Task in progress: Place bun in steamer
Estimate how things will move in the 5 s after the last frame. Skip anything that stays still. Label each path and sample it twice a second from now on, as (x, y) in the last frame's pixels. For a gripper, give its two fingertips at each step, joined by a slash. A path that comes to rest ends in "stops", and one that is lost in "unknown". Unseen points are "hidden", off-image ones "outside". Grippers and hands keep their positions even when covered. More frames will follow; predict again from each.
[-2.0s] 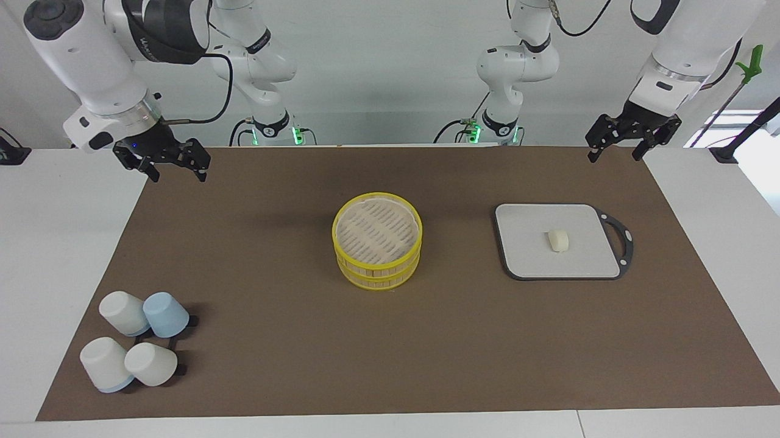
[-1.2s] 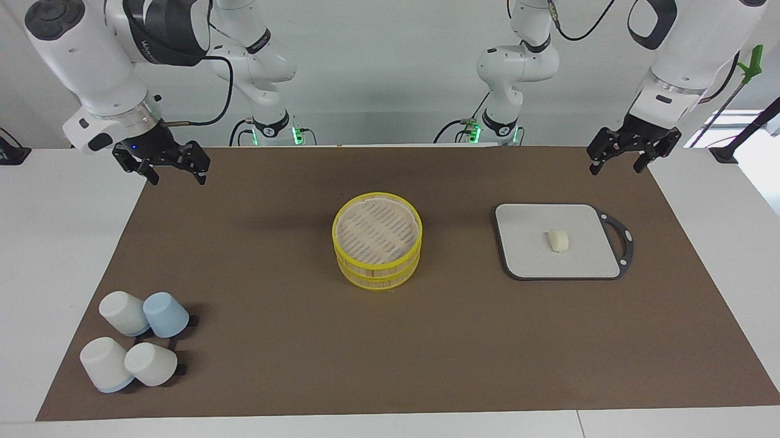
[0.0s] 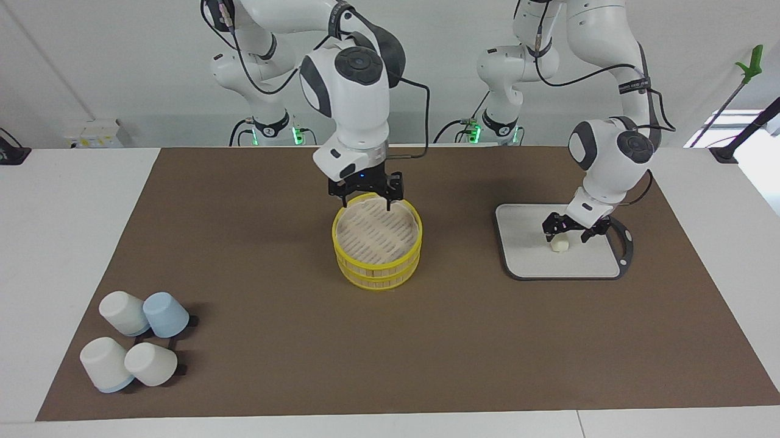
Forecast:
small white bun: (558, 241) (558, 243) (559, 243) (563, 242) (566, 233) (526, 228) (464, 222) (388, 232) (385, 246) stops
yellow-rimmed bamboo steamer lid: (378, 234) (378, 234) (378, 234) (378, 234) (376, 230) (328, 235) (198, 278) (154, 288) (156, 288) (158, 287) (178, 283)
robot's left gripper: (550, 241)/(582, 241) (546, 243)/(577, 244) (548, 243)/(568, 244) (559, 242)/(568, 242) (561, 232)/(572, 231) (525, 228)/(536, 227) (451, 218)/(463, 216) (378, 232)/(390, 229) (376, 247)/(387, 244) (373, 251)/(390, 246) (373, 252)/(405, 242)
robot's right gripper: (346, 206)/(386, 209) (399, 216)/(436, 220) (405, 225)/(439, 230) (404, 230)/(436, 234) (415, 233)/(421, 234) (399, 226)/(403, 226) (247, 266)/(252, 266) (210, 271)/(215, 270) (213, 270)/(218, 270) (215, 270)/(219, 270) (230, 271)/(234, 271)

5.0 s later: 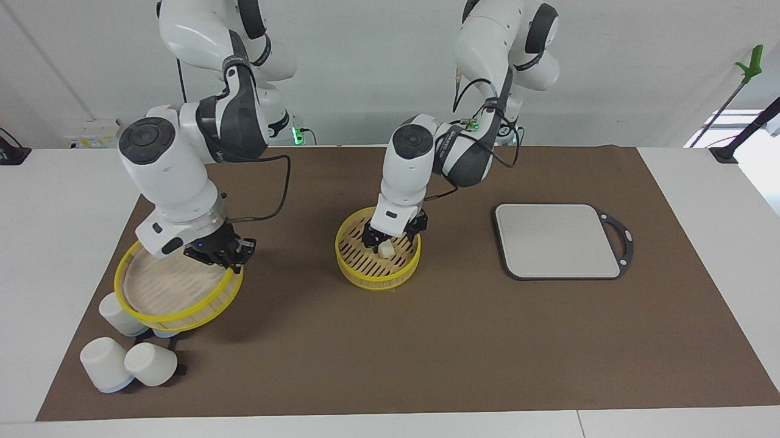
yellow-rimmed bamboo steamer lid: (179, 282) (281, 251) (361, 233) (373, 231) stops
robot's left gripper: (375, 251)/(407, 241) (496, 229)/(527, 214) (558, 173)/(593, 164) (565, 151)/(603, 145) (576, 156)/(614, 152) (581, 161)/(620, 160) (582, 163)/(622, 162) (582, 163)/(622, 162) (580, 169)/(620, 168) stops
robot's right gripper: (233, 270)/(237, 270) (328, 252)/(332, 252) (403, 240)/(406, 241) (416, 239)/(419, 240) (417, 243)/(420, 243) (417, 245)/(421, 246) (404, 240)/(426, 245) (298, 228)/(340, 227) (186, 219)/(231, 216) (161, 198)/(205, 197) (155, 195)/(199, 194)

